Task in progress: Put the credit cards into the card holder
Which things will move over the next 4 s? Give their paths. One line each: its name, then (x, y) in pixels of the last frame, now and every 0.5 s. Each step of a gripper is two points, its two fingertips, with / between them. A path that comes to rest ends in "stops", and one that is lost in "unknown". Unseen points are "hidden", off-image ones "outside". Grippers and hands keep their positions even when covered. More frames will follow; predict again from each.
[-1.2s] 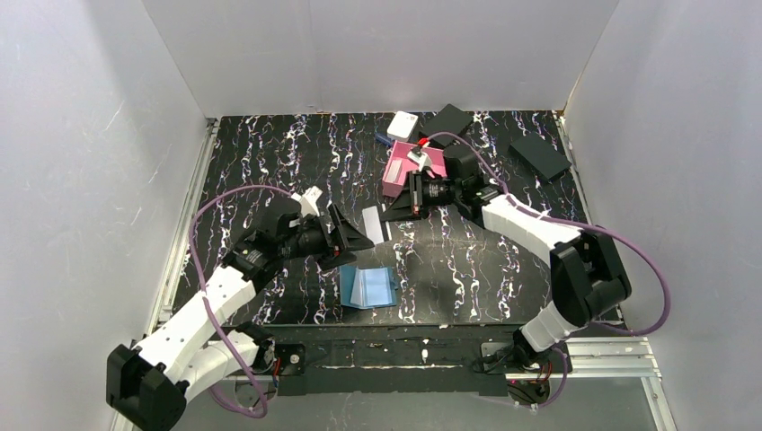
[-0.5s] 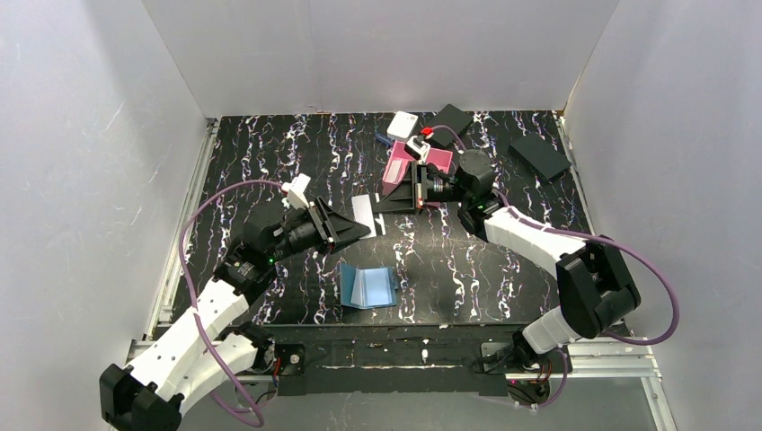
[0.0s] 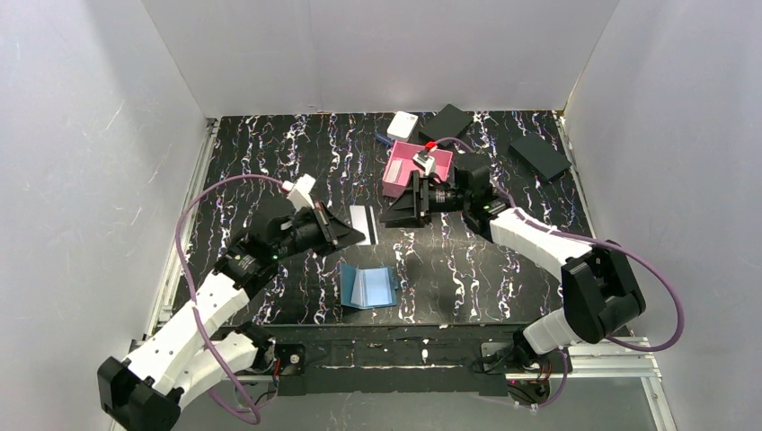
white card with black stripe: (364, 225) (362, 274) (357, 279) stops
robot's left gripper: (364, 236)/(364, 236) (363, 282)/(363, 282) (359, 287)/(359, 287) (354, 297)/(354, 297) (358, 298)/(358, 298) stops
robot's right gripper: (380, 217)/(386, 223) (384, 262)/(386, 262) (378, 282)/(378, 282) (380, 287)/(380, 287) stops

